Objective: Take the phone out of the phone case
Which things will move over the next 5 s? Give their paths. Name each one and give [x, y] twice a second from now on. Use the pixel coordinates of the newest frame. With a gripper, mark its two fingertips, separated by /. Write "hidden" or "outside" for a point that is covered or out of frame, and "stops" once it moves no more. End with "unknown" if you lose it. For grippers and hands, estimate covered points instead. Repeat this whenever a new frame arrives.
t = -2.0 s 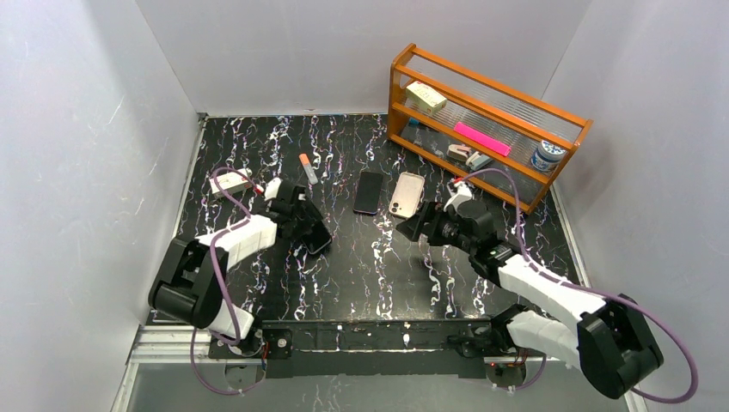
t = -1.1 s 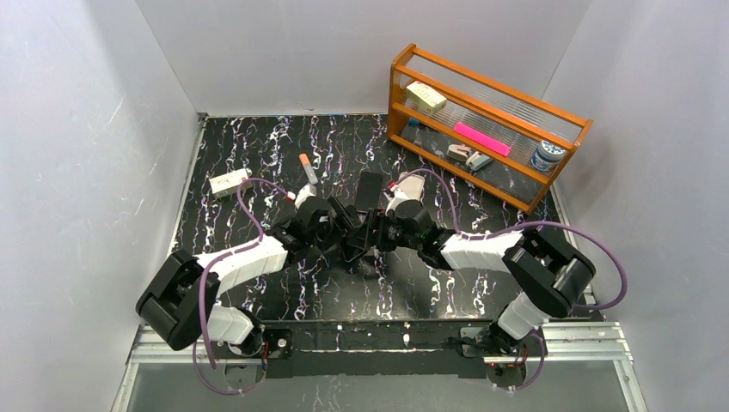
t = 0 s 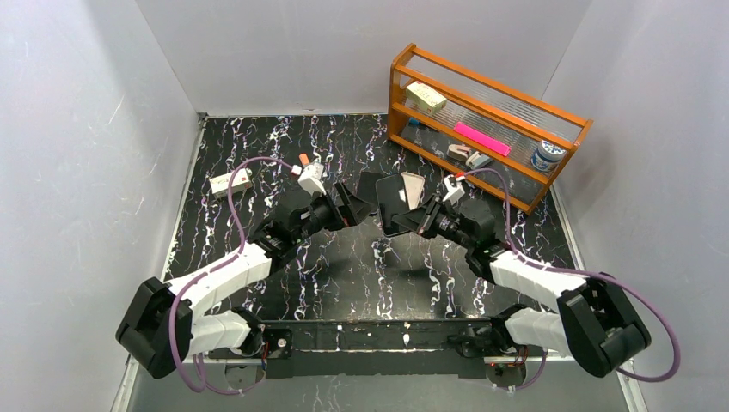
black phone in dark case: [393, 205] [392, 199] [382, 206] [376, 203] [365, 199] [366, 208] [367, 210] [366, 213] [364, 211] [362, 210] [368, 217]
robot's left gripper: [352, 211]/[373, 204] [371, 201]/[383, 196] [381, 197]/[387, 193] [383, 192]/[384, 192] [369, 187]/[369, 187] [373, 197]/[373, 196] [374, 199]/[374, 199] [374, 202]/[375, 202] [372, 201]/[373, 201] [370, 200]/[371, 200] [376, 208]/[377, 208]
robot's right gripper: [393, 218]/[395, 219] [395, 213]/[396, 213] [386, 219]/[386, 219] [384, 220]/[384, 219] [387, 226]/[390, 220] [384, 233]/[385, 224] [385, 243]/[383, 235] [384, 244]/[383, 241] [380, 241]/[380, 238] [377, 239]/[377, 236] [375, 217]/[375, 216]

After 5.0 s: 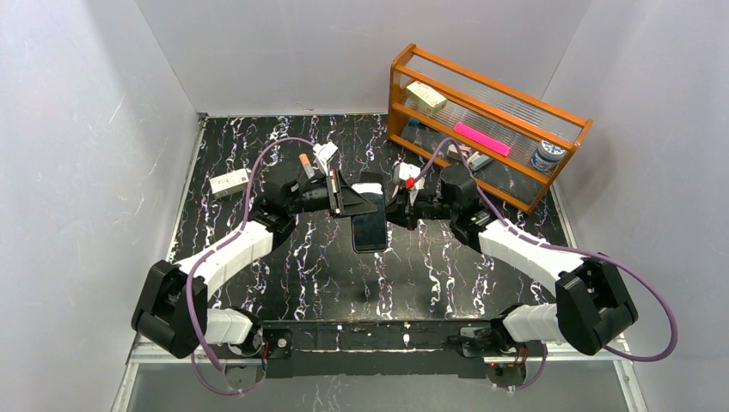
robot's right gripper: [375, 216]/[375, 215] [380, 237]/[381, 224] [376, 250]/[374, 235] [372, 247]/[370, 237] [371, 247]/[370, 241] [369, 248]/[368, 242] [364, 230]/[364, 229] [371, 249]/[371, 233] [368, 249]/[367, 235] [367, 244]/[367, 244] [368, 232]/[369, 227]

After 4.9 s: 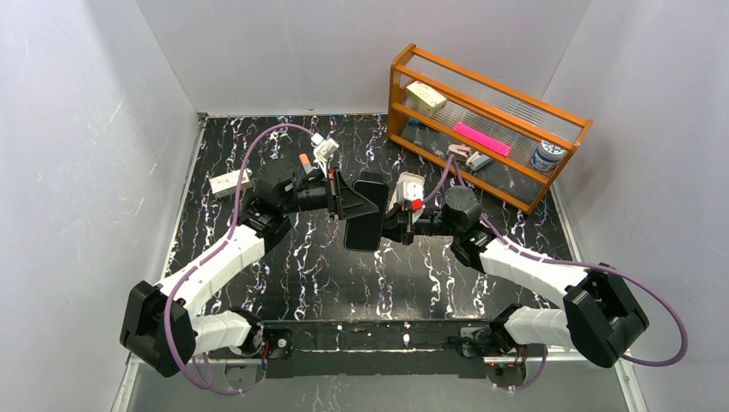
black phone in dark case: [367, 216] [357, 210] [351, 203] [346, 196] [346, 195] [347, 197] [349, 198] [349, 198] [348, 198] [346, 195] [344, 191]
robot's left gripper: [377, 206]/[377, 206] [363, 196]/[364, 195] [349, 185]/[349, 184] [345, 181]/[345, 180] stops
robot's right gripper: [366, 231]/[366, 228] [377, 236]/[384, 222] [360, 241]/[366, 231] [351, 231]/[354, 223] [350, 227]/[350, 224] [349, 229]/[353, 221] [350, 239]/[354, 228] [352, 236]/[355, 224] [353, 231]/[355, 223] [353, 226]/[356, 219] [355, 223]/[358, 216]

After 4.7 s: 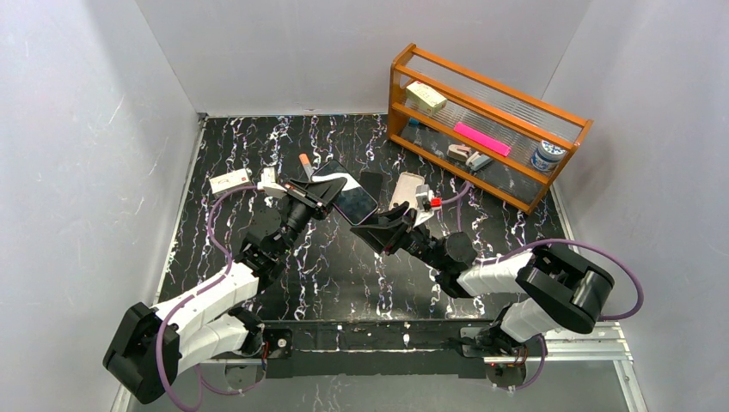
black phone in dark case: [345, 193] [343, 189] [340, 184] [339, 179] [349, 189] [352, 193] stops
robot's left gripper: [346, 180]/[346, 179] [344, 180]/[344, 179] [342, 176]/[342, 175] [338, 171]/[338, 170] [350, 180]/[349, 179] [355, 185]/[355, 185] [355, 186]/[355, 186] [356, 187]/[356, 187] [356, 187]/[356, 187] [355, 184]/[355, 184] [361, 187]/[361, 187]
robot's right gripper: [354, 224]/[357, 217] [356, 222]/[359, 216] [364, 209]/[365, 207] [363, 201]/[364, 200] [375, 206]/[377, 205] [375, 223]/[378, 211] [367, 233]/[367, 217] [362, 232]/[361, 223] [362, 235]/[362, 225] [360, 229]/[360, 219] [368, 225]/[371, 212]

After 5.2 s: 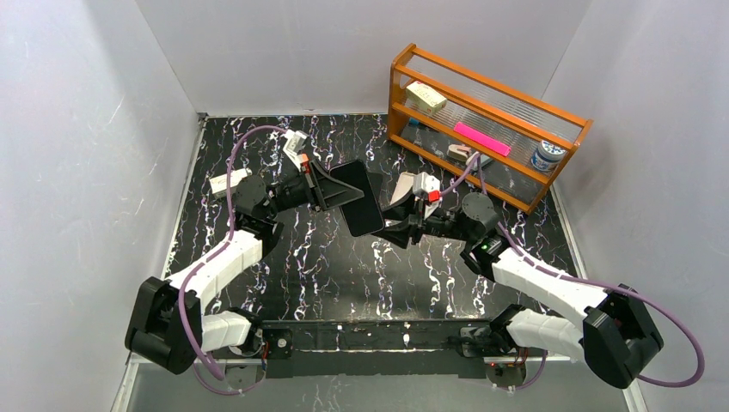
black phone in dark case: [358, 198] [358, 206] [357, 209] [356, 210] [355, 210] [355, 204] [359, 203] [368, 202] [376, 202] stops
robot's left gripper: [363, 191]/[362, 191] [364, 201]/[364, 202] [364, 204]/[364, 204] [363, 204]/[363, 205] [363, 205]/[363, 206] [364, 201]/[364, 201] [369, 199]/[369, 199] [374, 194]/[374, 194] [366, 198]/[382, 195] [364, 211]/[389, 211] [364, 215]/[392, 216]
robot's right gripper: [371, 231]/[374, 215] [374, 245]/[373, 227] [373, 245]/[372, 234] [372, 244]/[370, 235] [370, 244]/[368, 235] [368, 234]/[369, 228] [367, 228]/[367, 223] [370, 220]/[371, 218] [380, 218]/[381, 217] [383, 224]/[385, 224] [381, 228]/[383, 228]

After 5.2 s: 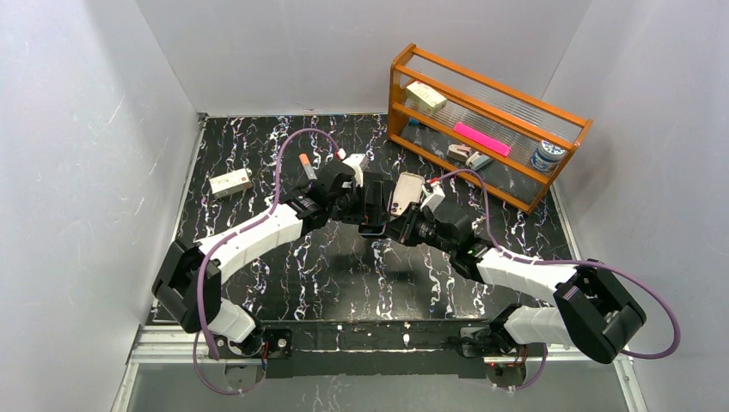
robot's left gripper: [361, 216]/[389, 217] [369, 218]/[391, 219] [367, 217]/[390, 218] [366, 214]/[388, 215] [355, 223]/[384, 222] [359, 225]/[387, 221] stops

